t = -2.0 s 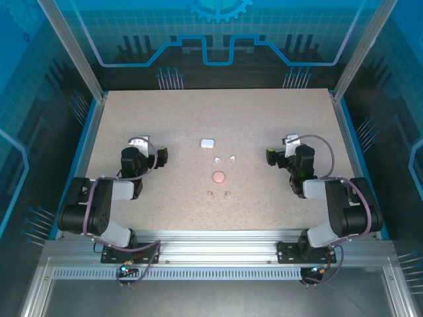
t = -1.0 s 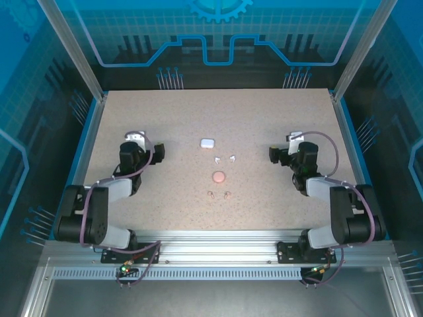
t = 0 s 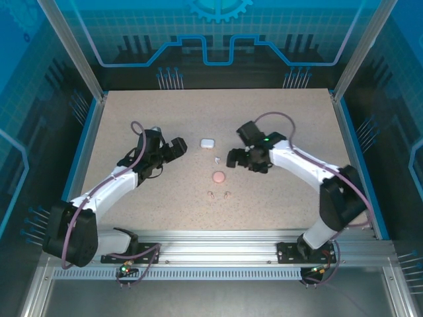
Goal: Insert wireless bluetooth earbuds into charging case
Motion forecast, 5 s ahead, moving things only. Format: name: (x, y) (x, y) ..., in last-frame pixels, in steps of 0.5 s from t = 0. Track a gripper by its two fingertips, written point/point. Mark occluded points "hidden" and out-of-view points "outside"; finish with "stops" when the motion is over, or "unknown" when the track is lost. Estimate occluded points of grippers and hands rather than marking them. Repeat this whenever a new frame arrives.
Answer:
round pink charging case: (219, 177) (219, 177) (219, 177) (219, 177) (219, 177) (219, 177) (218, 177) (219, 177) (217, 167) (216, 157) (215, 147)
robot's left gripper: (162, 154)/(181, 145) (157, 158)/(176, 147) (153, 161)/(171, 148) (153, 163)/(171, 150) (153, 163)/(171, 150) (154, 163)/(171, 150) (155, 163)/(172, 150) (160, 161)/(177, 148) (174, 159)/(189, 149) (199, 158)/(212, 152) (210, 150)/(218, 146)
robot's right gripper: (234, 163)/(256, 168) (215, 169)/(236, 174) (210, 171)/(229, 176) (212, 174)/(230, 179) (213, 176)/(228, 181) (213, 176)/(227, 180) (213, 176)/(226, 179) (217, 176)/(227, 179) (230, 158)/(240, 163) (224, 141)/(230, 150) (215, 141)/(222, 150)

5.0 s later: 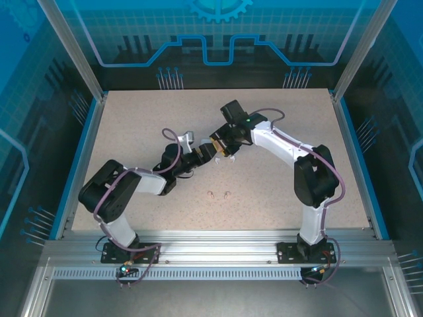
robot's left gripper: (210, 150)/(218, 146) (214, 147)/(218, 145) (216, 146)/(219, 144) (217, 146)/(219, 145) (218, 140)/(220, 140) (222, 148)/(224, 148) stops
robot's right gripper: (215, 141)/(222, 150) (214, 141)/(220, 150) (214, 141)/(220, 150) (211, 135)/(222, 151) (250, 125)/(267, 138) (237, 143)/(252, 146) (226, 145)/(240, 147) (232, 146)/(245, 150) (234, 147)/(245, 148) (230, 145)/(238, 146) (228, 147)/(236, 148)

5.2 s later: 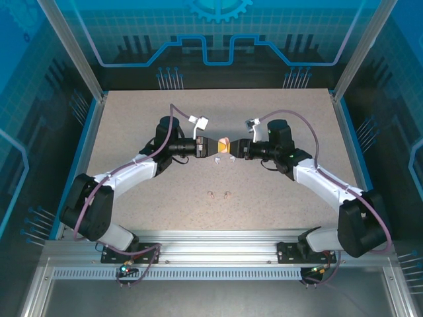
round pink charging case: (223, 145) (224, 145) (226, 138) (229, 131) (228, 133) (225, 135) (223, 135) (221, 135) (217, 135) (213, 134) (201, 134)
robot's left gripper: (224, 146)/(225, 147) (224, 146)/(225, 146) (222, 143)/(228, 144) (207, 115)/(217, 120) (214, 133)/(221, 136) (220, 140)/(224, 142) (220, 140)/(223, 142) (222, 140)/(223, 141) (222, 140)/(223, 141) (218, 142)/(219, 143) (202, 137)/(205, 139)
robot's right gripper: (228, 146)/(234, 146) (228, 146)/(229, 146) (231, 139)/(231, 139) (240, 130)/(240, 130) (236, 131)/(236, 131) (230, 132)/(230, 132) (229, 133)/(229, 133) (228, 133)/(228, 133) (228, 133)/(232, 130) (236, 126)/(248, 118) (237, 152)/(253, 150)

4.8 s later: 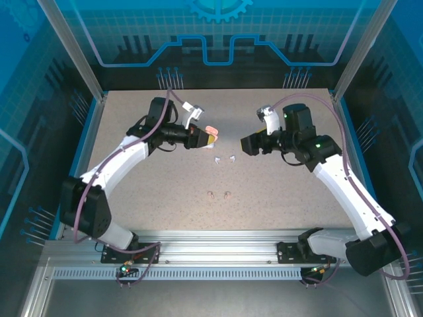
round pink charging case: (211, 134) (186, 130) (170, 123) (169, 122) (169, 122) (169, 123) (171, 124) (173, 124) stops
robot's left gripper: (211, 138)/(213, 139) (186, 131)/(189, 133) (170, 125)/(174, 126) (170, 125)/(174, 126) (170, 125)/(174, 126) (171, 125)/(175, 126) (172, 126)/(176, 127) (174, 127)/(178, 128) (177, 127)/(181, 128) stops
robot's right gripper: (242, 140)/(258, 135) (218, 174)/(234, 171) (206, 186)/(218, 181) (207, 192)/(217, 187) (208, 193)/(216, 189) (208, 194)/(215, 190) (208, 194)/(215, 190) (209, 194)/(215, 191) (210, 194)/(216, 192) (210, 194)/(215, 192) (215, 193)/(218, 192)

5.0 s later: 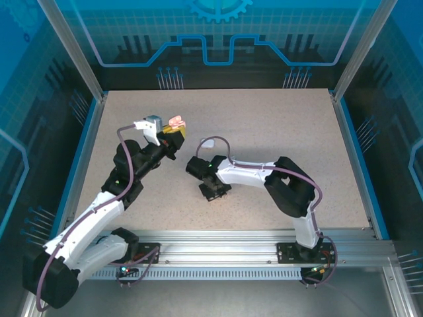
round pink charging case: (176, 124) (191, 126) (206, 129) (214, 126) (215, 123) (214, 122) (215, 123) (215, 123) (214, 123) (211, 122) (209, 121)
pink earbud: hidden hidden hidden hidden (217, 115) (213, 118) (212, 120) (212, 122) (211, 124) (209, 124) (207, 124)
robot's left gripper: (178, 126)/(182, 127) (187, 124)/(191, 126) (206, 130)/(210, 134) (214, 125)/(218, 129) (215, 123)/(219, 127) (216, 123)/(220, 128) (216, 124)/(220, 128) (216, 124)/(220, 128) (216, 125)/(220, 129) (215, 124)/(219, 128) (211, 122)/(215, 125)
robot's right gripper: (215, 193)/(218, 192) (224, 164)/(227, 164) (236, 115)/(240, 114) (225, 112)/(229, 111) (220, 114)/(223, 113) (216, 119)/(220, 117) (216, 120)/(219, 119) (216, 122)/(219, 121) (212, 126)/(220, 122) (238, 115)/(257, 112) (247, 164)/(264, 170)

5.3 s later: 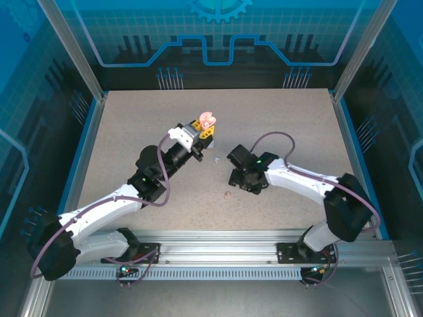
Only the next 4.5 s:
round pink charging case: (207, 121) (203, 121) (199, 122) (194, 122) (194, 122) (195, 122) (196, 122) (196, 123) (198, 124) (204, 124)
pink earbud: (206, 124) (201, 125) (197, 125) (193, 126) (193, 126) (193, 126) (194, 126) (195, 127) (197, 127) (202, 127)
robot's left gripper: (207, 121)/(211, 125) (201, 124)/(205, 127) (195, 123)/(200, 126) (195, 123)/(199, 126) (195, 123)/(199, 126) (194, 123)/(199, 126) (195, 123)/(200, 127) (196, 124)/(201, 127) (198, 125)/(202, 128) (203, 123)/(208, 127)
robot's right gripper: (237, 181)/(251, 187) (224, 185)/(236, 191) (224, 189)/(233, 193) (226, 191)/(233, 194) (227, 192)/(232, 193) (226, 192)/(232, 192) (227, 192)/(232, 193) (228, 192)/(232, 193) (234, 174)/(237, 175) (255, 112)/(259, 114)

